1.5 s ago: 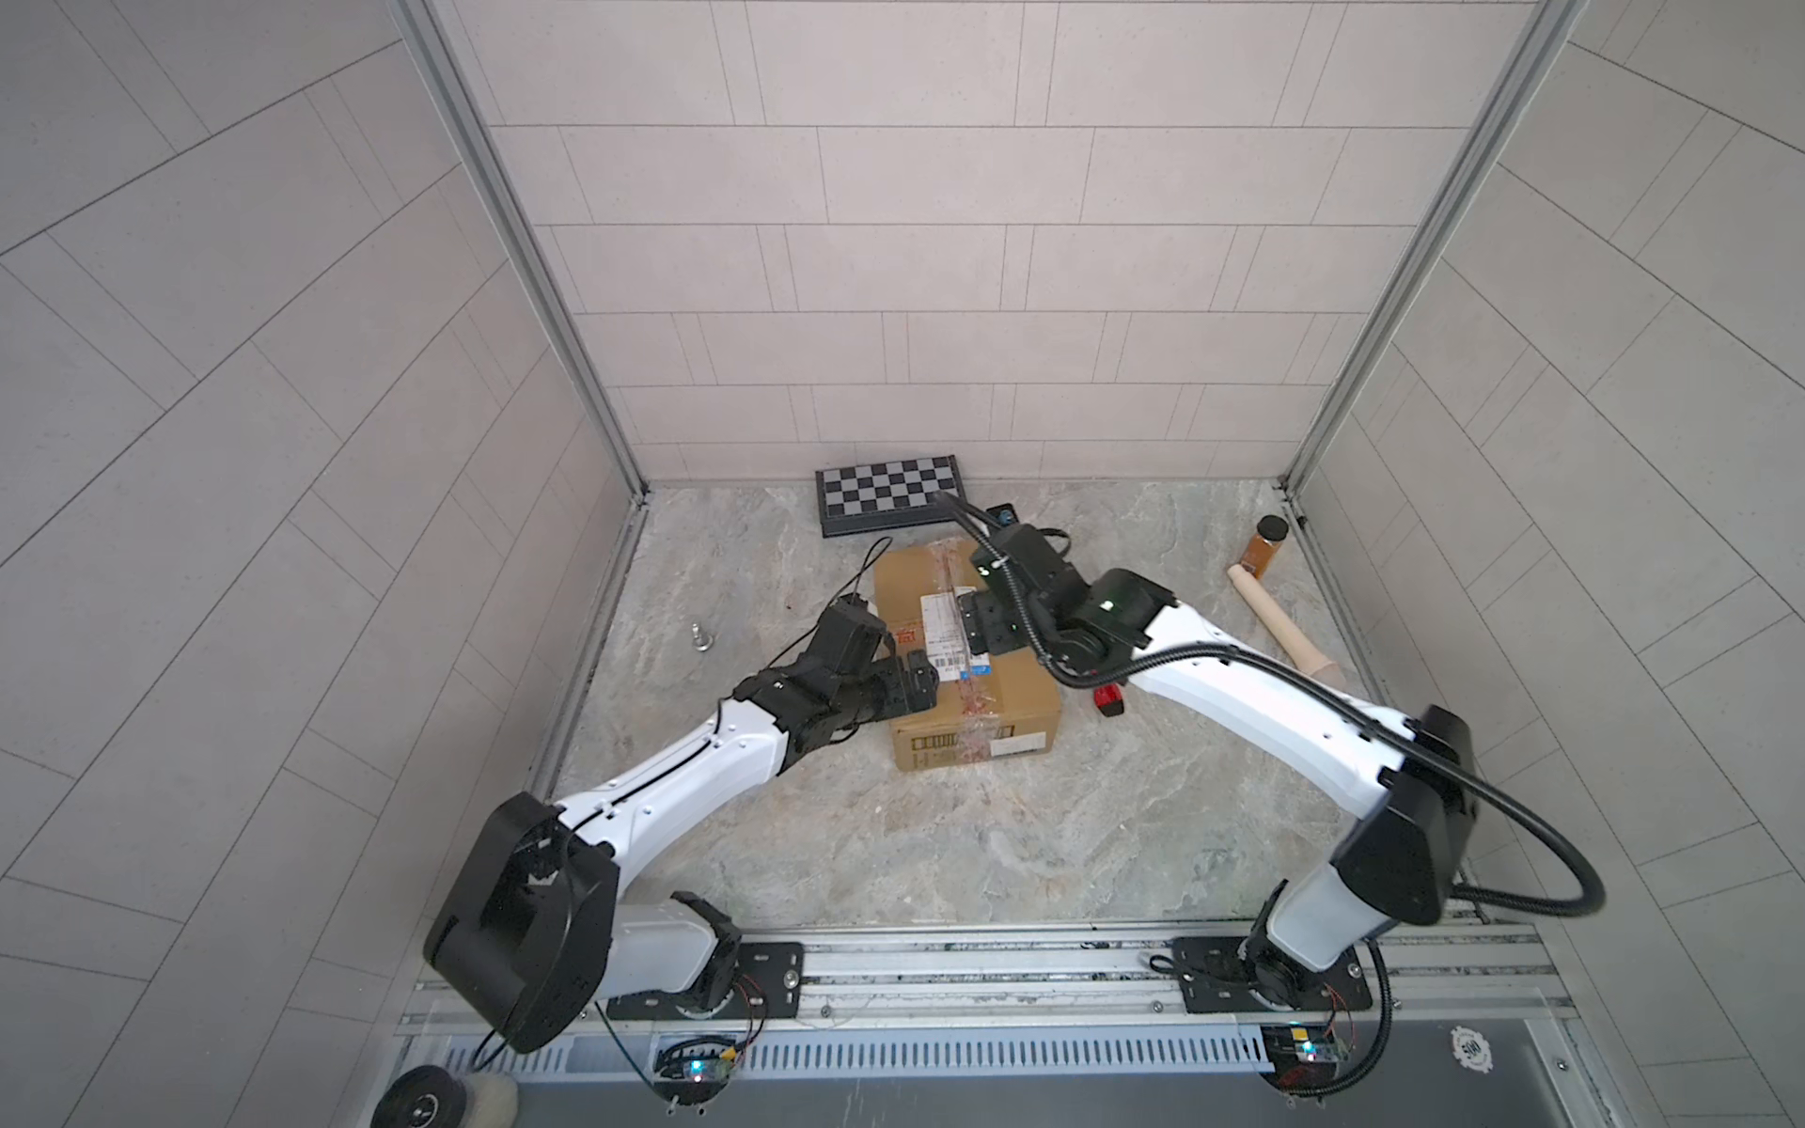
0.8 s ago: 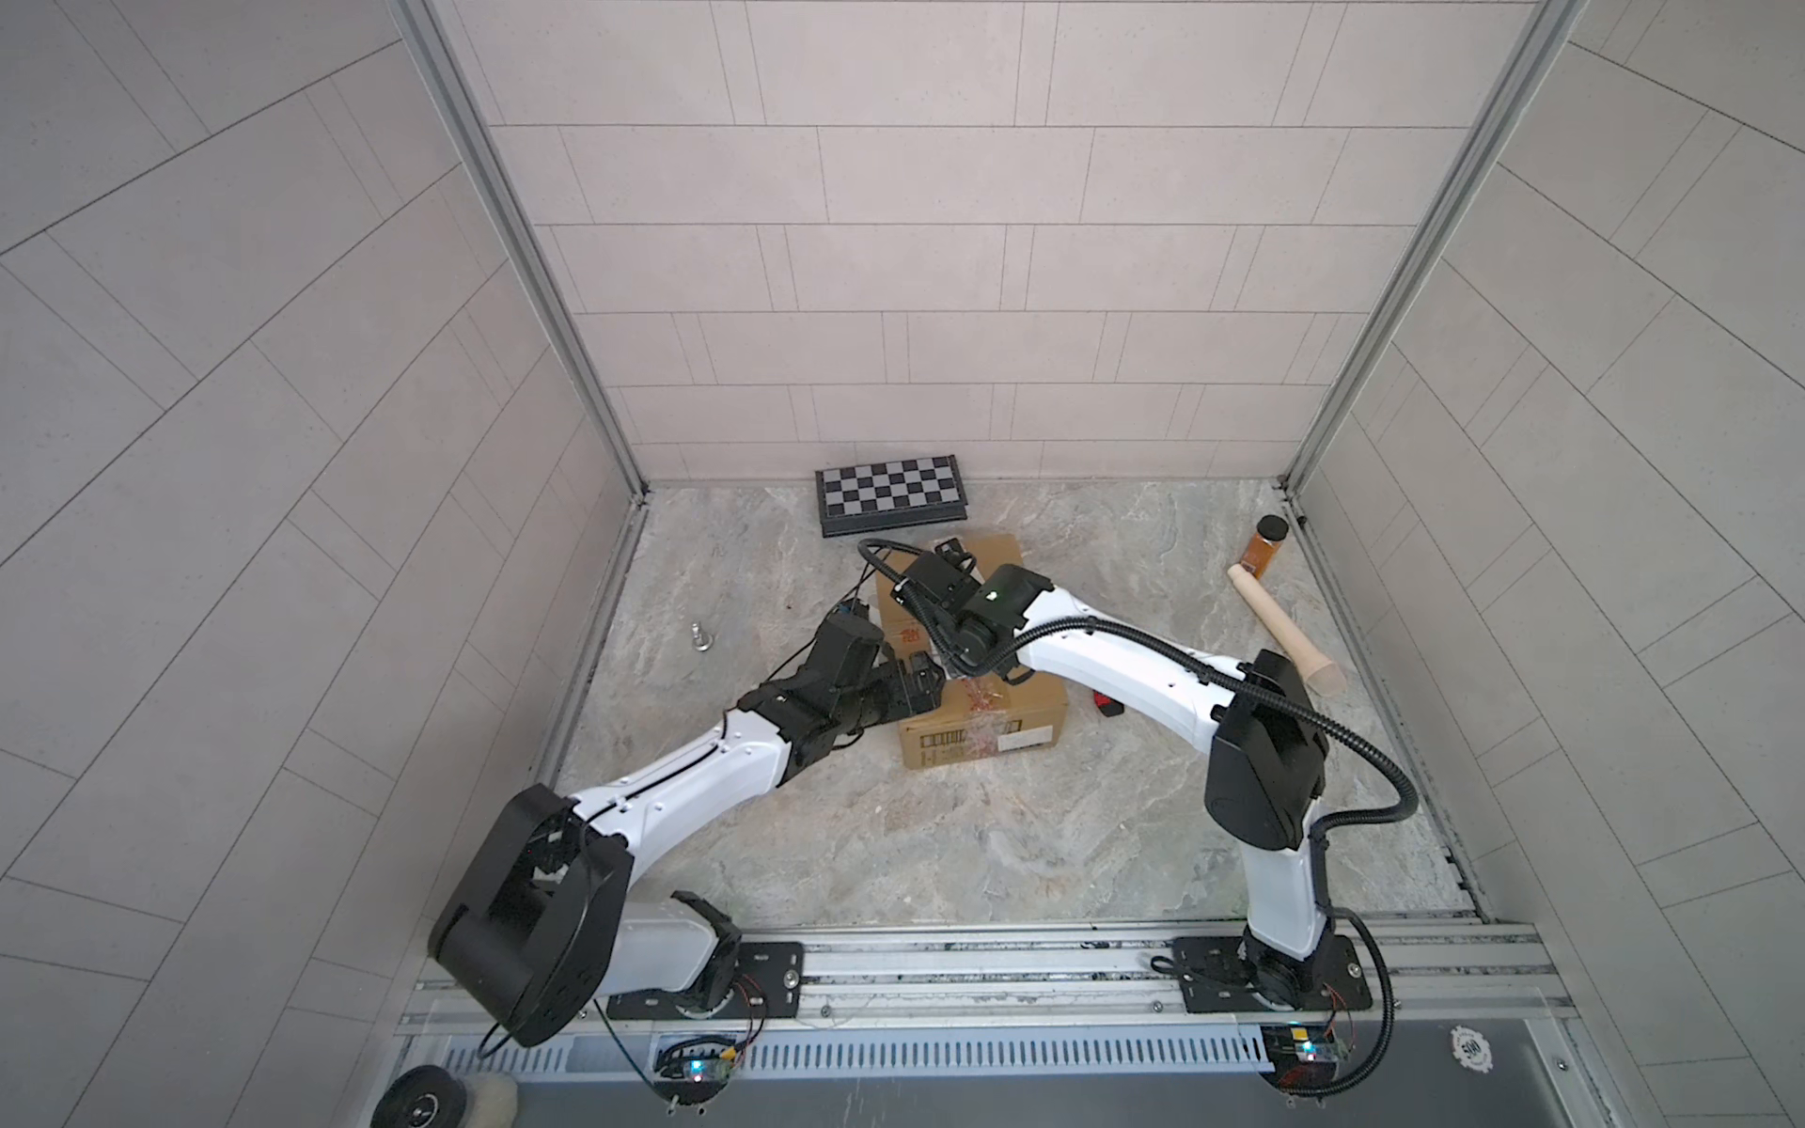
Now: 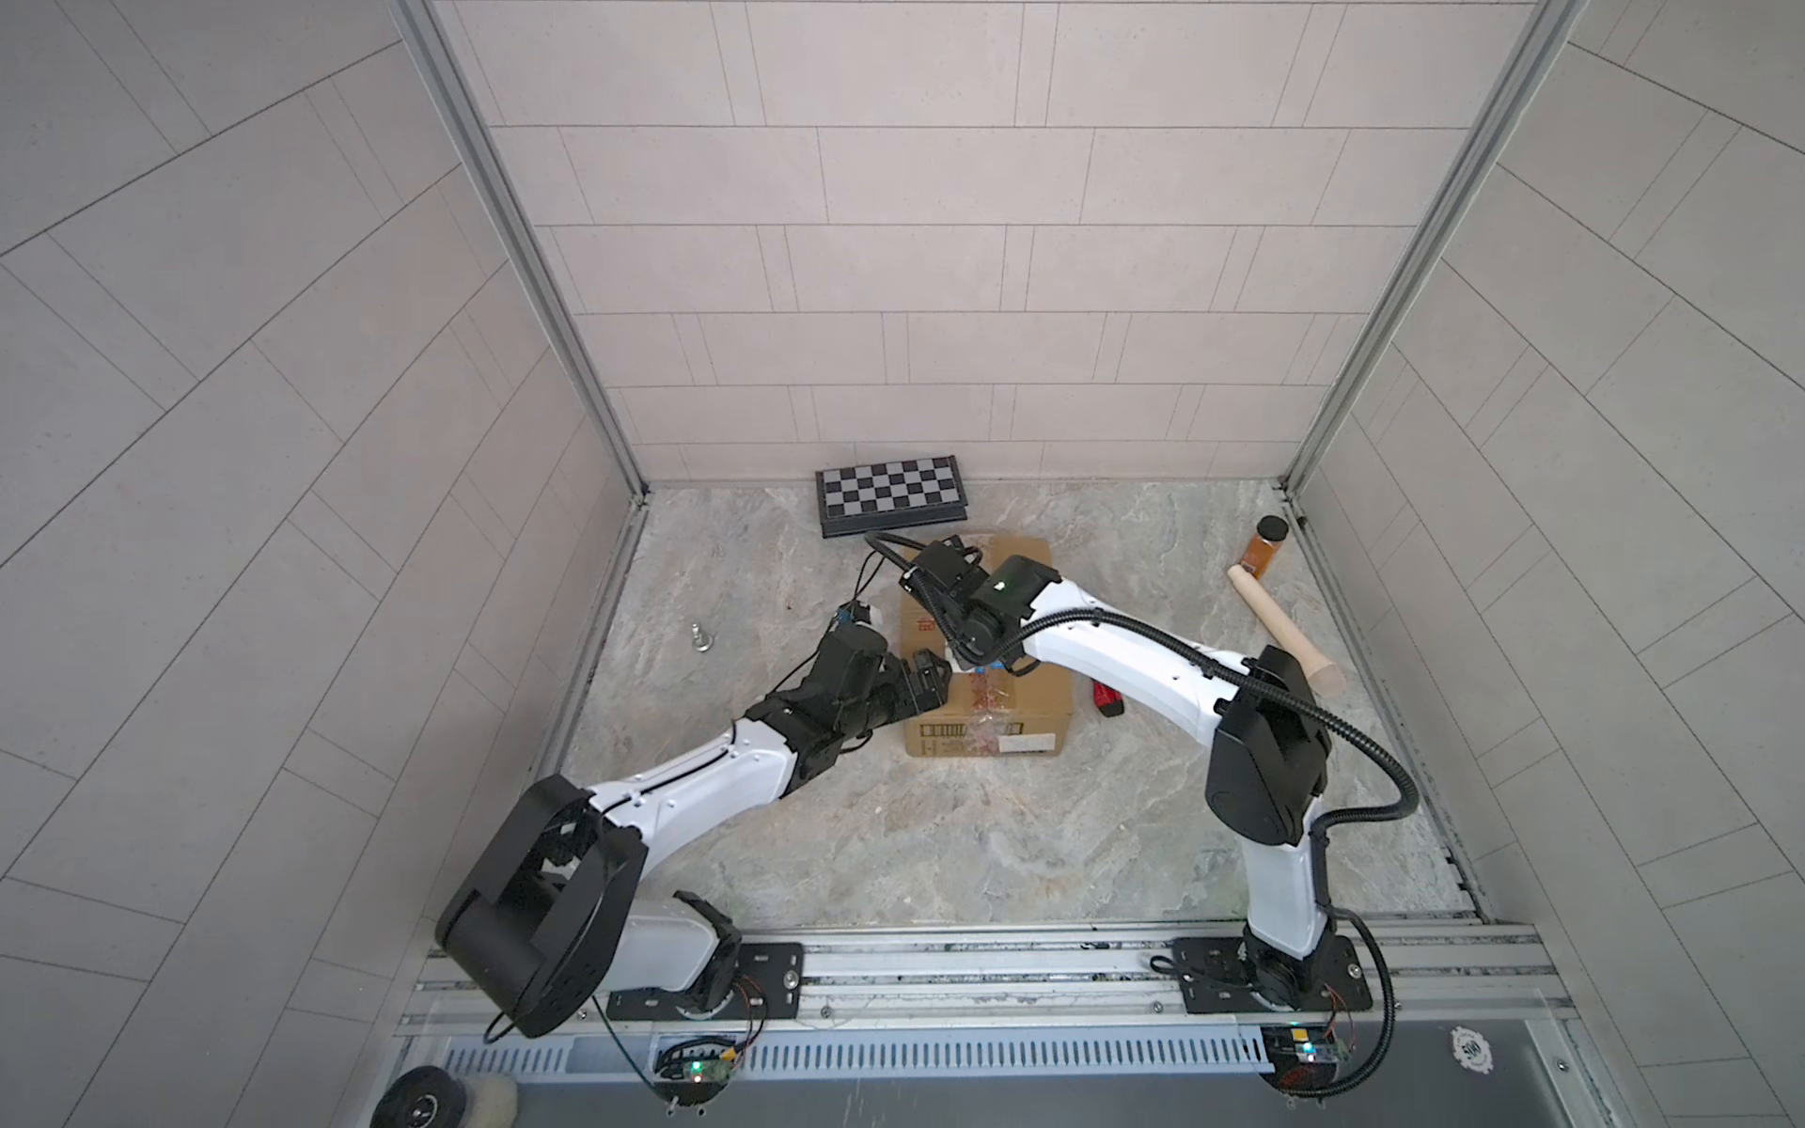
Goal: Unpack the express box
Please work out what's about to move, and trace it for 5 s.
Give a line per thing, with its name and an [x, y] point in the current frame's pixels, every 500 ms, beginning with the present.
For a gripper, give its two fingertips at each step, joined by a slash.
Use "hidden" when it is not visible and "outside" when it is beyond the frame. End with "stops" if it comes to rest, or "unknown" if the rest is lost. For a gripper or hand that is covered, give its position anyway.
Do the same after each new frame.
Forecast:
left gripper: [951, 688]/[942, 663] [933, 676]/[926, 649] [916, 663]/[910, 635] [912, 659]/[905, 632] [920, 664]/[909, 638] [925, 663]/[914, 637] [928, 660]/[917, 634] stops
right gripper: [967, 668]/[953, 643] [983, 643]/[975, 620] [999, 618]/[997, 597] [987, 618]/[983, 596] [949, 639]/[937, 614] [935, 646]/[921, 620] [934, 646]/[919, 620] [936, 642]/[921, 616] [964, 616]/[950, 592] [1008, 598]/[993, 571] [1070, 608]/[1054, 567]

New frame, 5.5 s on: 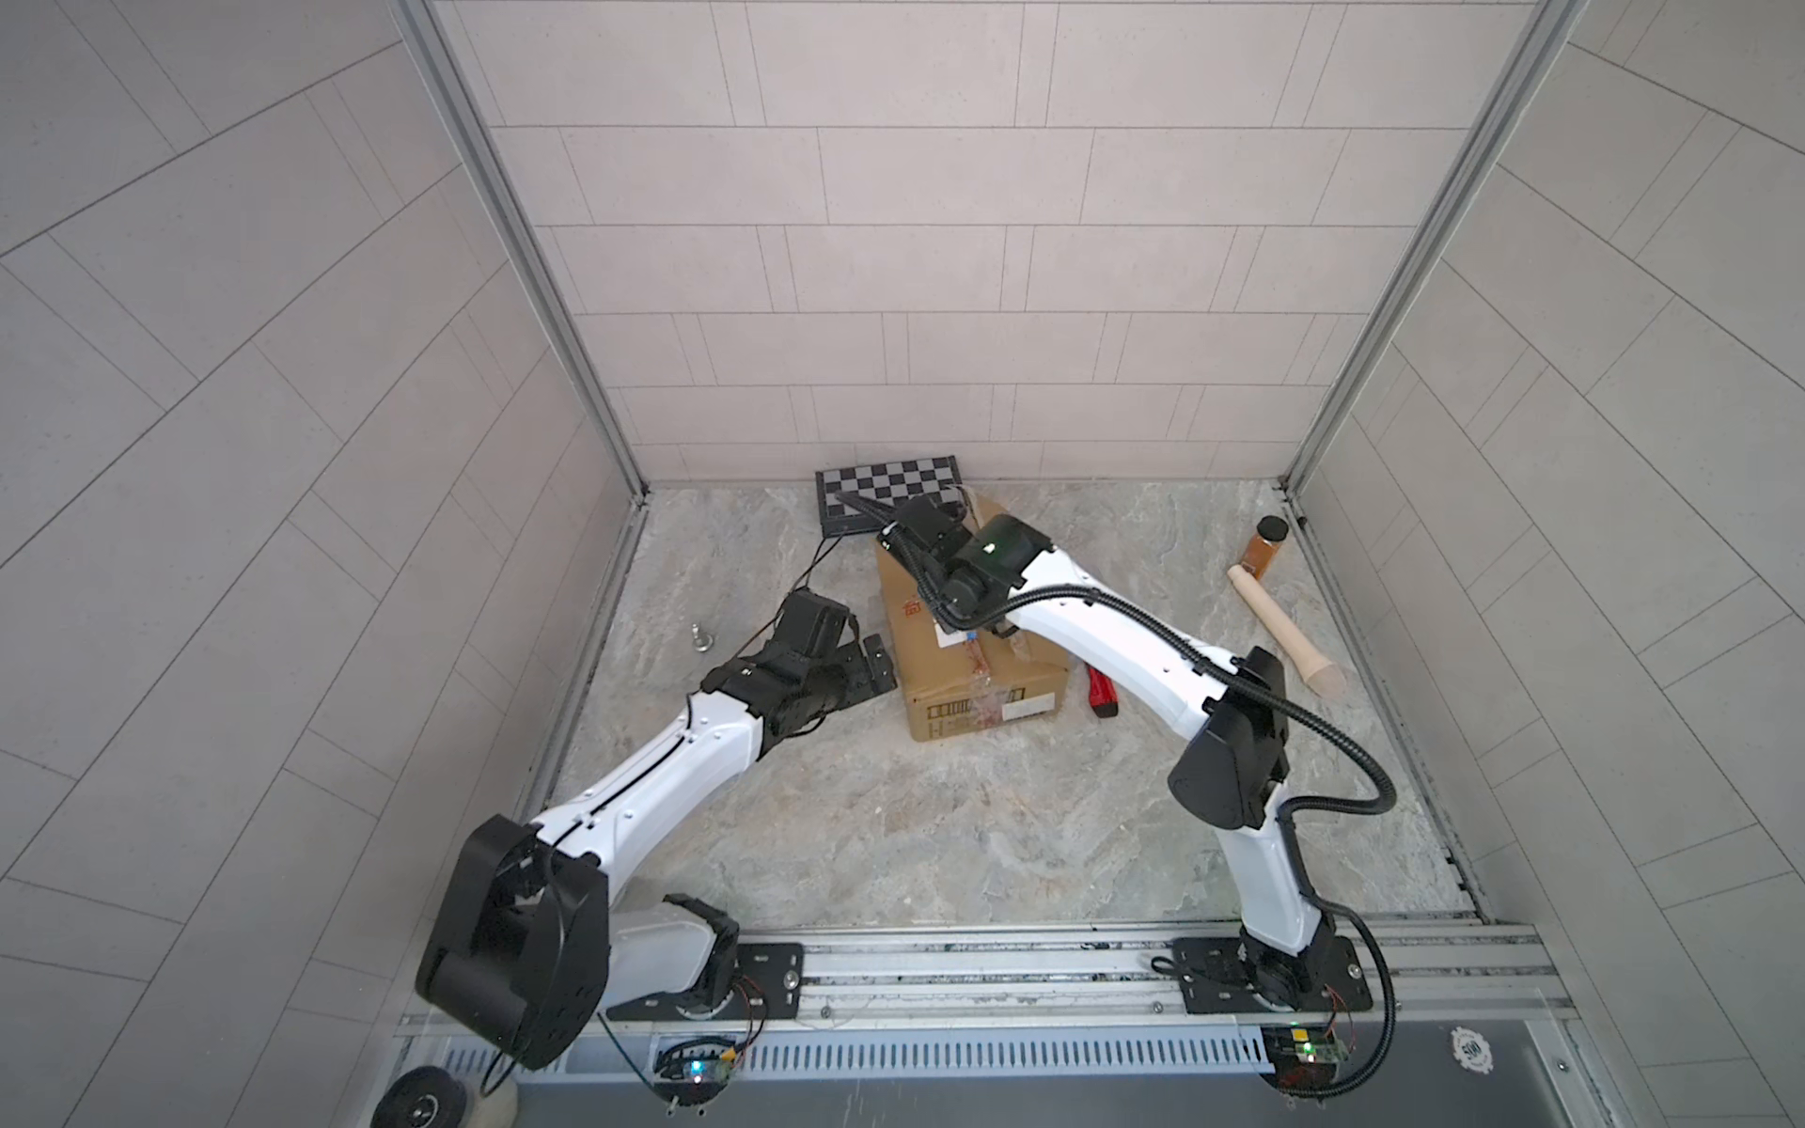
brown cardboard box: [970, 626] [971, 633] [972, 640] [970, 646] [956, 644] [945, 640] stops
clear plastic bag with brown contents: hidden hidden hidden [973, 634] hidden [937, 629] [941, 629] [954, 632] [953, 634] [940, 620] [923, 597]
left gripper: [894, 677]/[883, 643] [928, 662]/[911, 640] [962, 647]/[939, 637] [987, 643]/[959, 641] [957, 658]/[929, 651] [895, 637]/[875, 622] [853, 629]/[848, 598] stops
right gripper: [953, 623]/[939, 598] [986, 619]/[978, 591] [1020, 615]/[1018, 584] [1047, 613]/[1051, 580] [1051, 620]/[1059, 588] [1063, 621]/[1067, 593] [1036, 578]/[1032, 543] [956, 598]/[943, 562] [928, 649]/[915, 620] [921, 640]/[912, 610] [910, 610]/[905, 578]

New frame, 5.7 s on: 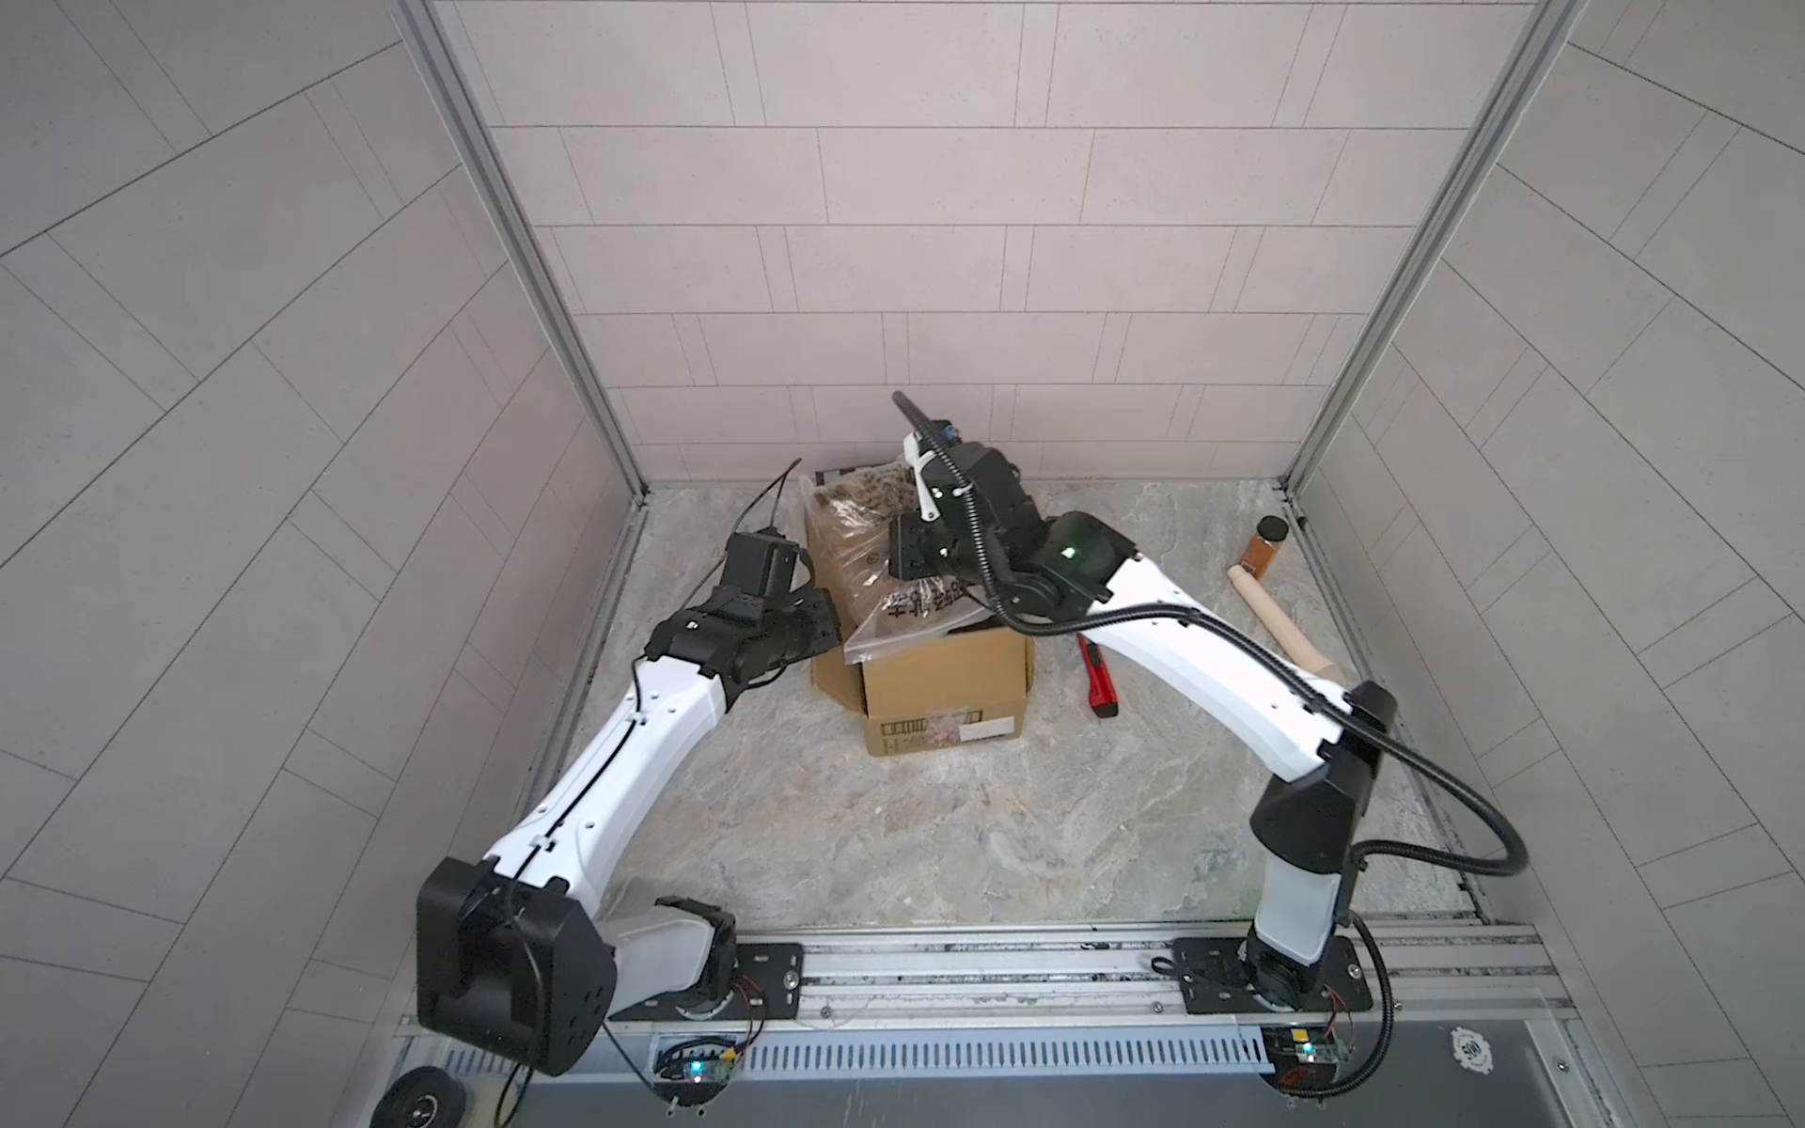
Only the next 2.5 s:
brown cardboard box: [925, 637] [897, 626] stops
clear plastic bag with brown contents: [900, 564] [984, 575] [1050, 589] [1040, 613] stops
left gripper: [838, 632]/[829, 601] [813, 608]/[807, 579] [784, 593]/[778, 559] [739, 609]/[717, 547] [656, 720]/[734, 666] [667, 673]/[764, 640]
right gripper: [894, 570]/[894, 533] [980, 571]/[982, 539] [1058, 574]/[1061, 545] [1102, 585]/[1105, 549] [1147, 672]/[1148, 638] [1152, 680]/[1152, 644]

